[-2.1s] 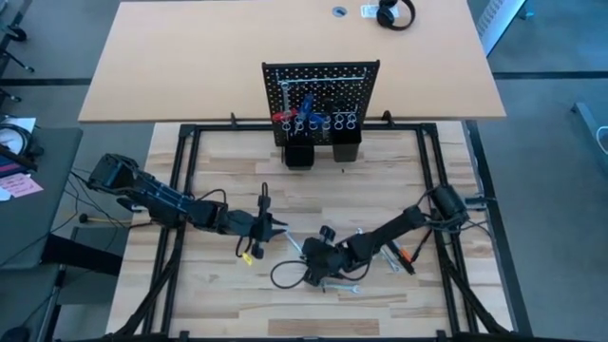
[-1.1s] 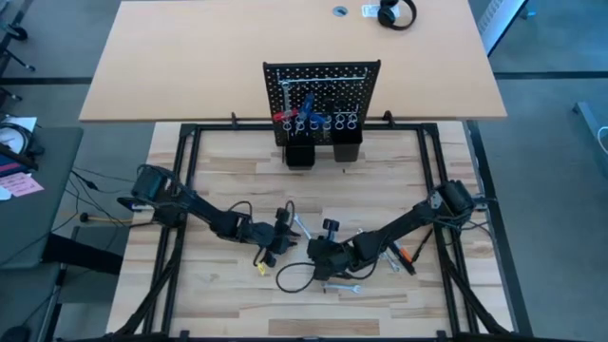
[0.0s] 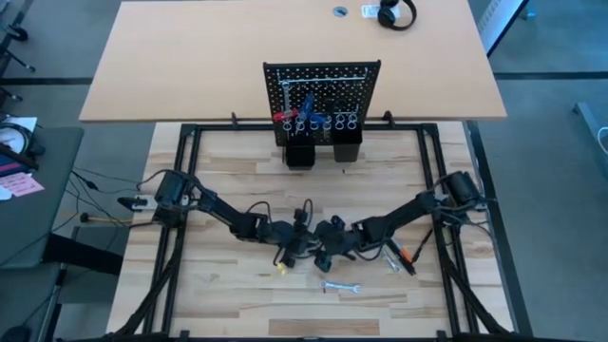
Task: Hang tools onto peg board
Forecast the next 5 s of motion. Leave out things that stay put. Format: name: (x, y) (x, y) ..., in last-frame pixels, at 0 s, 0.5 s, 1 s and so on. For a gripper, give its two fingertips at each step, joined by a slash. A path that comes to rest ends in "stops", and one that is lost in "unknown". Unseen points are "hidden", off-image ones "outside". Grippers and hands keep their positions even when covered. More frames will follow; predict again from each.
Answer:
large silver wrench: (312, 245) (311, 246) (310, 247) (312, 246) (314, 247) (316, 248) (329, 249) (326, 249) stops
robot's left gripper: (314, 237)/(312, 243) (315, 235)/(313, 241) (314, 230)/(313, 237) (308, 237)/(306, 244) (313, 231)/(311, 238) (312, 234)/(311, 238) (307, 230)/(306, 233) (307, 235)/(306, 237) (309, 252)/(307, 257) (313, 237)/(310, 246) (314, 237)/(311, 246)
robot's right gripper: (308, 255)/(313, 241) (307, 256)/(312, 244) (304, 256)/(309, 243) (310, 257)/(316, 245) (309, 260)/(314, 247) (310, 261)/(314, 247) (332, 256)/(336, 242) (331, 250)/(332, 248) (329, 250)/(329, 248) (326, 246)/(326, 245) (325, 246)/(325, 245)

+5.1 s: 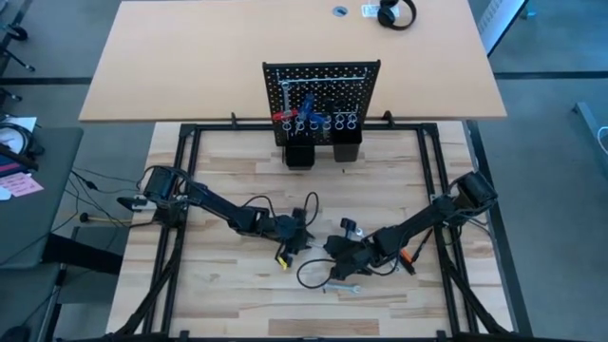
large silver wrench: (323, 246) (321, 246) (318, 246) (315, 241) (301, 218) (295, 167) (292, 111) stops
robot's left gripper: (314, 238)/(311, 246) (310, 245)/(310, 245) (309, 242)/(309, 242) (300, 234)/(300, 236) (272, 202)/(273, 207) (263, 199)/(263, 203) (267, 202)/(268, 207) stops
robot's right gripper: (323, 246)/(323, 246) (322, 247)/(323, 246) (317, 252)/(320, 240) (315, 243)/(315, 242) (296, 223)/(296, 222) (277, 164)/(278, 163) (289, 118)/(289, 117) (287, 130)/(287, 129) (284, 114)/(284, 114) (286, 105)/(286, 105) (286, 105)/(286, 105)

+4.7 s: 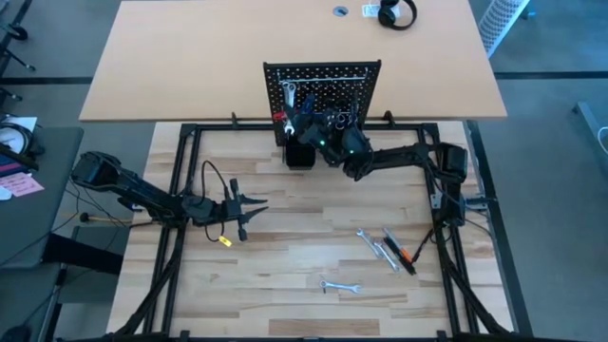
large silver wrench: (289, 108) (289, 108) (289, 107) (289, 106) (289, 105) (289, 105) (288, 104) (294, 103) (300, 103) (306, 101) (307, 101)
black pegboard with bins: (320, 110) (320, 110) (320, 110) (321, 110) (321, 109) (321, 109) (321, 109) (328, 110) (334, 110) stops
robot's right gripper: (287, 104)/(287, 103) (286, 105)/(286, 104) (287, 104)/(287, 104) (288, 103)/(289, 102) (285, 104)/(287, 104) (283, 108)/(286, 107) (282, 111)/(286, 110) (284, 117)/(288, 116) (293, 123)/(297, 121) (293, 136)/(299, 132) (296, 167)/(303, 157)

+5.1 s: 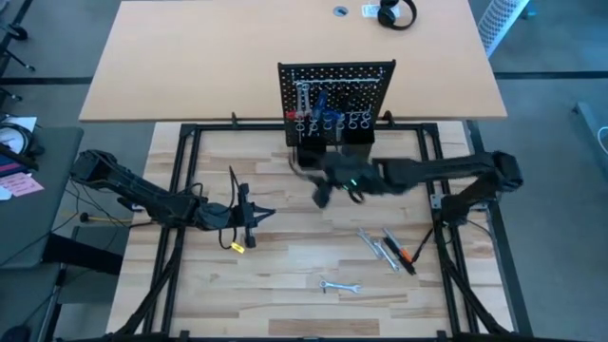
medium silver wrench: (341, 286) (341, 286) (341, 286) (341, 286) (341, 286) (330, 261) (327, 252) (323, 246) (320, 245) stops
robot's left gripper: (275, 211)/(275, 211) (280, 215)/(280, 215) (299, 233)/(299, 233) (313, 268)/(313, 268) (311, 280)/(311, 280) (312, 274)/(312, 274) (314, 264)/(314, 264) (313, 264)/(313, 264) (313, 264)/(313, 264) (307, 271)/(307, 271) (302, 280)/(302, 280)
robot's right gripper: (306, 174)/(312, 164) (349, 236)/(353, 225) (346, 292)/(349, 278) (352, 299)/(352, 282) (341, 293)/(343, 278) (338, 284)/(341, 270) (334, 265)/(336, 257) (327, 253)/(330, 243) (317, 260)/(318, 246) (310, 255)/(308, 239) (308, 254)/(306, 238)

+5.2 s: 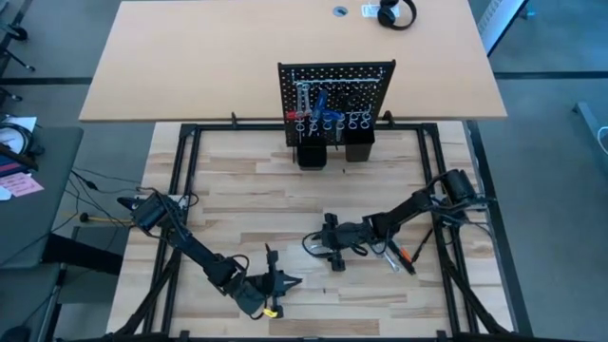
medium silver wrench: (318, 246) (316, 245) (316, 239) (321, 243) (325, 247) (327, 254) (328, 261) (328, 265) (327, 264) (324, 263) (316, 262)
robot's left gripper: (302, 280)/(302, 280) (305, 274)/(305, 274) (306, 269)/(306, 269) (304, 267)/(304, 267) (315, 250)/(317, 260) (318, 247)/(320, 259) (325, 254)/(325, 262) (319, 258)/(319, 258) (313, 257)/(313, 258) (303, 249)/(303, 249) (298, 244)/(298, 245)
robot's right gripper: (313, 256)/(311, 240) (320, 249)/(321, 238) (319, 245)/(319, 243) (327, 247)/(327, 247) (327, 249)/(327, 248) (326, 253)/(326, 252) (326, 253)/(326, 253) (329, 262)/(329, 259) (340, 275)/(338, 270) (312, 281)/(311, 277) (309, 271)/(308, 266)

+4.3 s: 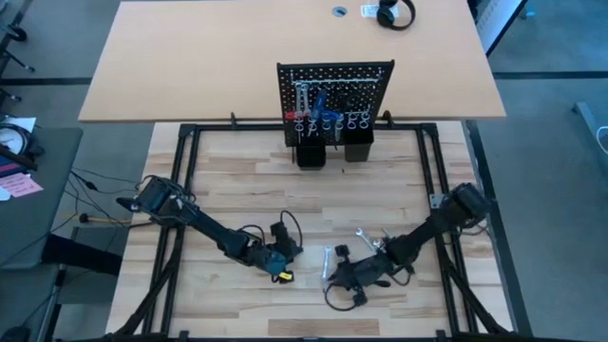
medium silver wrench: (327, 263) (319, 262) (311, 261) (305, 259) (310, 257) (310, 256) (311, 257) (311, 261) (309, 267) (311, 263) (313, 260)
robot's left gripper: (303, 250)/(303, 250) (300, 249)/(300, 249) (292, 241)/(292, 241) (290, 243)/(290, 243) (289, 249)/(289, 250) (302, 252)/(304, 262) (311, 258)/(311, 269) (309, 260)/(310, 265) (306, 261)/(306, 262) (303, 259)/(303, 259) (301, 252)/(302, 256)
robot's right gripper: (330, 282)/(329, 277) (310, 275)/(308, 270) (304, 263)/(302, 257) (307, 266)/(304, 256) (309, 257)/(309, 255) (313, 257)/(312, 255) (312, 259)/(312, 256) (312, 257)/(312, 256) (313, 269)/(311, 260) (316, 265)/(314, 259) (316, 259)/(315, 257)

